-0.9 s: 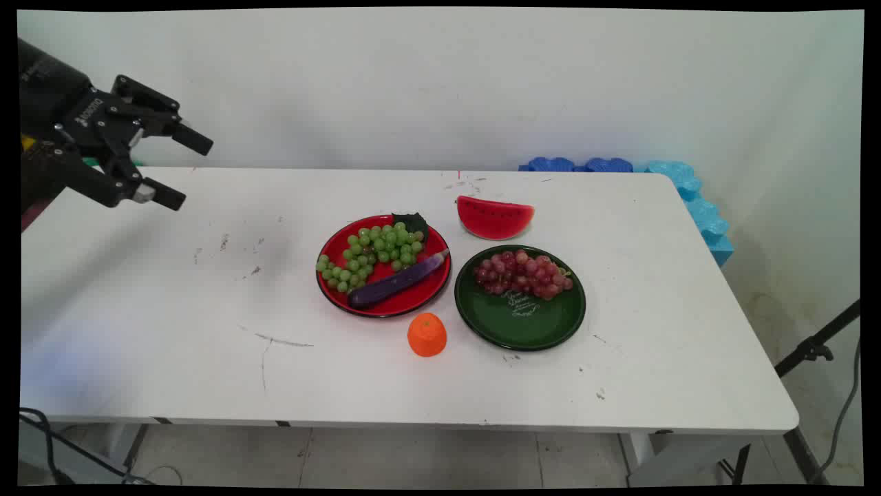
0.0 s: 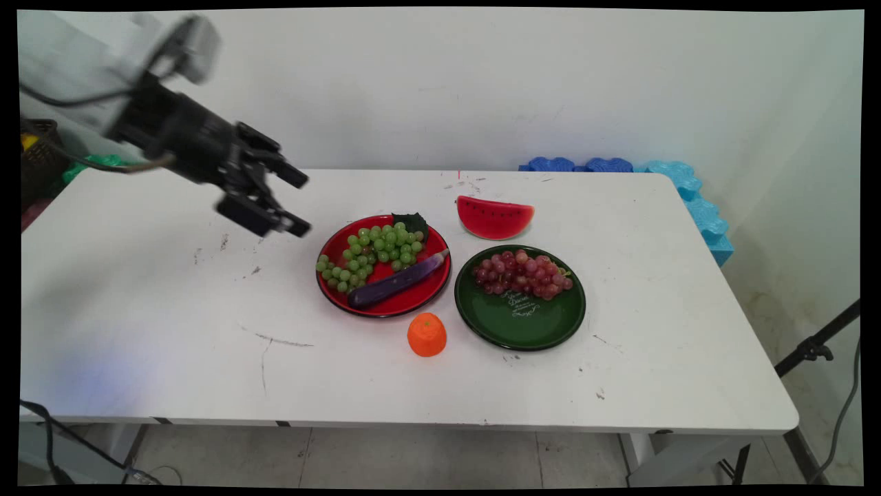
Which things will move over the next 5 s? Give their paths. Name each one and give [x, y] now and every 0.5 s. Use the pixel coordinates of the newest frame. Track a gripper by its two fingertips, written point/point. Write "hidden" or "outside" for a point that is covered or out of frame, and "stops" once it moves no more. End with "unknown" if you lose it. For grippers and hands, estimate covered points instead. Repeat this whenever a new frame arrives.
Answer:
purple eggplant: [398, 281] [398, 281] [398, 281] [398, 281] [398, 281] [400, 279] [402, 277] [406, 274] [418, 268] [424, 299] [421, 344]
black robot gripper: [307, 230]/[304, 182] [356, 253]/[347, 207] [372, 270]/[368, 229] [386, 282]/[378, 245] [398, 295]/[384, 260] [396, 292]/[385, 264] [395, 289]/[386, 268] [396, 286]/[389, 270] [406, 280]/[399, 264] [402, 312]/[399, 294] [396, 358]/[396, 339]

